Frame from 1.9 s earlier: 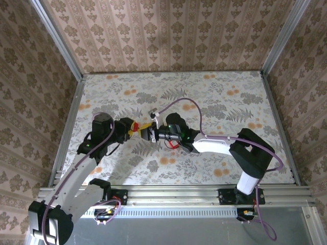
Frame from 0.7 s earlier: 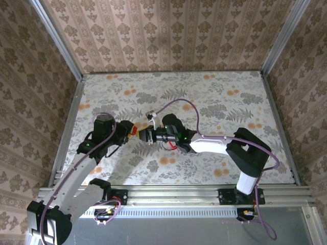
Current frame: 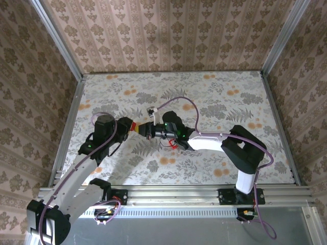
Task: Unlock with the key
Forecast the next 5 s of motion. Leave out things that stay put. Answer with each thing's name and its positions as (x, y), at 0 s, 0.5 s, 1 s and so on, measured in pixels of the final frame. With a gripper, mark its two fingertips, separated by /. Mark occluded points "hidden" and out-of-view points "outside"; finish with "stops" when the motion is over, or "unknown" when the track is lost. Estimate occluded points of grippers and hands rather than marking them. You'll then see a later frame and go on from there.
red padlock: (130, 125) (130, 117) (130, 117) (129, 117) (130, 117) (130, 118) (131, 119) (132, 120) (131, 119) (131, 110) (135, 107)
small key: (137, 128) (138, 122) (137, 123) (136, 124) (136, 124) (137, 125) (138, 126) (138, 126) (138, 125) (136, 118) (138, 117)
robot's left gripper: (130, 126)/(132, 122) (130, 119)/(131, 115) (128, 116)/(130, 112) (128, 117)/(130, 114) (129, 119)/(131, 116) (129, 121)/(131, 117) (131, 121)/(133, 118) (131, 121)/(133, 118) (131, 121)/(134, 118) (129, 111)/(131, 109) (131, 109)/(131, 108)
robot's right gripper: (136, 128)/(136, 128) (139, 120)/(139, 120) (142, 117)/(144, 119) (141, 125)/(145, 125) (137, 127)/(142, 126) (138, 131)/(143, 129) (133, 130)/(137, 128) (134, 129)/(137, 128) (136, 128)/(136, 128) (135, 118)/(135, 118) (136, 118)/(136, 118)

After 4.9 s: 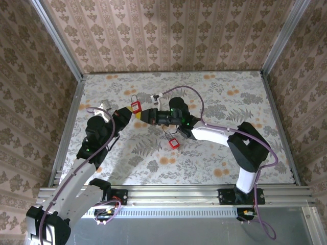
red padlock: (136, 106) (134, 114) (133, 118) (137, 120) (140, 124) (142, 129) (141, 131) (139, 133) (136, 135) (137, 140) (138, 142)
small key: (138, 115) (137, 123) (137, 128) (140, 127) (141, 129) (142, 132) (142, 135) (141, 137) (140, 139) (140, 142) (141, 144)
robot's left gripper: (131, 108)/(131, 108) (128, 120)/(132, 110) (131, 121)/(134, 113) (137, 118)/(137, 118) (134, 122)/(135, 117) (125, 132)/(128, 122) (135, 140)/(136, 127) (141, 138)/(139, 124) (141, 136)/(140, 126) (140, 134)/(139, 128) (139, 132)/(139, 126)
robot's right gripper: (137, 116)/(137, 116) (138, 124)/(139, 123) (136, 130)/(136, 129) (137, 127)/(137, 127) (136, 128)/(136, 128) (138, 130)/(138, 130) (141, 134)/(141, 134) (137, 138)/(137, 138) (137, 141)/(137, 140) (138, 144)/(139, 144) (138, 144)/(138, 144)

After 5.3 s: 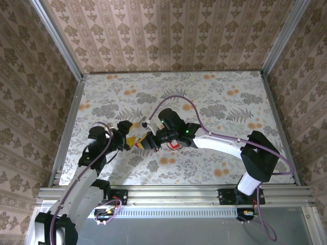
red padlock: (138, 142) (139, 140) (143, 145) (147, 148) (147, 148) (147, 148) (147, 148) (141, 108) (141, 102) (142, 98) (143, 97)
small key: (142, 144) (141, 144) (144, 151) (146, 156) (146, 156) (146, 156) (146, 156) (146, 116) (147, 110) (148, 107) (149, 106)
robot's left gripper: (135, 137)/(135, 124) (130, 146)/(130, 132) (125, 146)/(128, 132) (127, 141)/(137, 130) (137, 148)/(150, 149) (141, 146)/(153, 148) (145, 147)/(150, 148) (140, 111)/(144, 109) (139, 96)/(142, 94) stops
robot's right gripper: (139, 144)/(139, 144) (136, 142)/(136, 141) (146, 154)/(147, 153) (152, 157)/(158, 153) (167, 149)/(181, 143) (171, 153)/(184, 147) (170, 153)/(184, 147) (158, 136)/(171, 129) (151, 110)/(158, 104) (146, 109)/(151, 104) (147, 107)/(148, 105)

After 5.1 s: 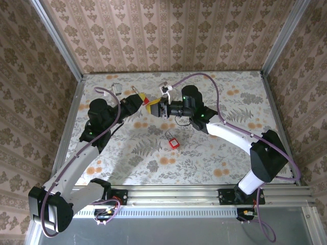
red padlock: (143, 97) (143, 97) (146, 102) (148, 102) (148, 101) (148, 103) (149, 104) stops
small key: (149, 106) (149, 105) (151, 109) (153, 109) (153, 109) (153, 111) (153, 112) (155, 111) stops
robot's left gripper: (141, 97)/(144, 96) (141, 96)/(144, 95) (144, 101)/(147, 99) (146, 100)/(149, 99) (146, 100)/(149, 98) (145, 103)/(149, 101) (145, 104)/(149, 102) (148, 102)/(152, 100) (149, 105)/(153, 103) stops
robot's right gripper: (147, 106)/(148, 105) (148, 105)/(149, 103) (149, 110)/(151, 109) (151, 113)/(153, 112) (151, 113)/(152, 112) (150, 116)/(151, 116) (151, 116)/(151, 116) (151, 114)/(153, 112) (151, 118)/(154, 113) (154, 118)/(155, 116) (155, 115)/(155, 115)

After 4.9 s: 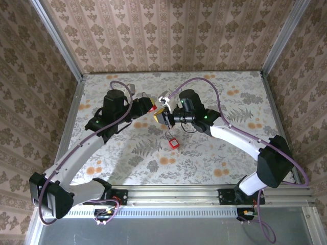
red padlock: (150, 105) (151, 103) (152, 97) (156, 84) (145, 101) (145, 108) (143, 109) (143, 107) stops
small key: (156, 112) (157, 110) (158, 105) (160, 93) (152, 107) (153, 112) (151, 114) (151, 112) stops
robot's left gripper: (149, 105)/(153, 103) (150, 105)/(153, 103) (149, 100)/(152, 99) (149, 100)/(151, 99) (143, 108)/(149, 99) (146, 111)/(151, 101) (147, 108)/(150, 103) (148, 105)/(151, 101) (146, 102)/(149, 100) stops
robot's right gripper: (154, 116)/(155, 116) (156, 114)/(157, 114) (157, 108)/(157, 107) (159, 95)/(160, 95) (152, 108)/(152, 108) (152, 112)/(153, 112) (151, 115)/(151, 115) (152, 111)/(153, 111) stops

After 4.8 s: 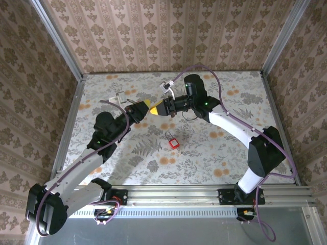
red padlock: (140, 107) (141, 108) (141, 110) (145, 113) (150, 117) (155, 121) (155, 121) (156, 121) (159, 119) (160, 124) (154, 132)
small key: (151, 111) (152, 112) (152, 115) (155, 116) (158, 117) (160, 118) (160, 118) (161, 118) (162, 115) (157, 120) (154, 129)
robot's left gripper: (146, 102)/(149, 101) (148, 103)/(151, 104) (148, 105)/(151, 106) (153, 108)/(157, 111) (160, 116)/(165, 122) (161, 121)/(165, 126) (161, 122)/(166, 127) (161, 123)/(166, 127) (152, 117)/(162, 125) (144, 120)/(149, 112) (154, 133)/(155, 120)
robot's right gripper: (151, 111)/(151, 111) (151, 112)/(152, 111) (155, 115)/(158, 113) (158, 116)/(163, 113) (164, 108)/(170, 101) (159, 116)/(163, 111) (155, 120)/(159, 115) (156, 117)/(156, 117) (159, 112)/(159, 111) (155, 120)/(155, 119) (151, 124)/(151, 124)

